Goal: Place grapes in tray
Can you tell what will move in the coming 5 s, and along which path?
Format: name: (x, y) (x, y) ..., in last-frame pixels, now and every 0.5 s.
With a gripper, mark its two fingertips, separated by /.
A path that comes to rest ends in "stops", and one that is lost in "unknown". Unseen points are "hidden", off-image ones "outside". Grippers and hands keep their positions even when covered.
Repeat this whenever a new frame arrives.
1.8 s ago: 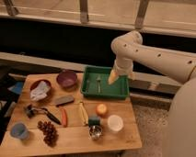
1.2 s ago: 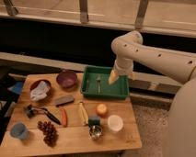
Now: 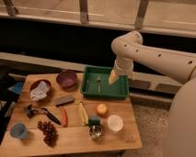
robot's right gripper: (113, 83)/(134, 79) (113, 83)/(134, 79) (102, 85)/(121, 78) (78, 92)/(96, 81) (70, 99)/(88, 86) (67, 101)/(85, 87) (52, 112)/(69, 96) (45, 124)/(62, 107) (44, 126)/(61, 109) (44, 130)/(60, 113) (44, 136)/(61, 119)

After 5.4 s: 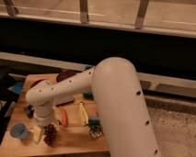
bunch of dark red grapes: (48, 133) (48, 133) (48, 133) (47, 133) (55, 127) (70, 113) (83, 95) (92, 82) (96, 77) (102, 71) (110, 67)
orange carrot: (64, 117) (64, 117) (64, 117) (64, 117) (64, 117) (65, 115) (67, 111) (67, 108) stops
robot's right gripper: (39, 142)/(58, 124) (41, 143)/(59, 128) (48, 139)/(57, 131) (52, 134)/(53, 133) (58, 125)/(59, 124) (72, 111)/(73, 110) (86, 93)/(87, 92) (99, 75)/(100, 74) (99, 75)/(100, 74) (105, 68)/(106, 68) (114, 62)/(115, 62)

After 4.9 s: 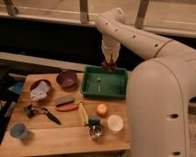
bunch of dark red grapes: (109, 66) (111, 70) (105, 72) (109, 77) (114, 83) (113, 82) (113, 83) (113, 83) (111, 84) stops
robot's right gripper: (113, 62)/(114, 61) (115, 68)/(117, 68) (108, 69)/(116, 71) (108, 69)/(115, 70) (111, 74)/(119, 76) (112, 75)/(119, 77) (111, 74)/(118, 77) (110, 75)/(117, 77) (109, 76)/(117, 78) stops

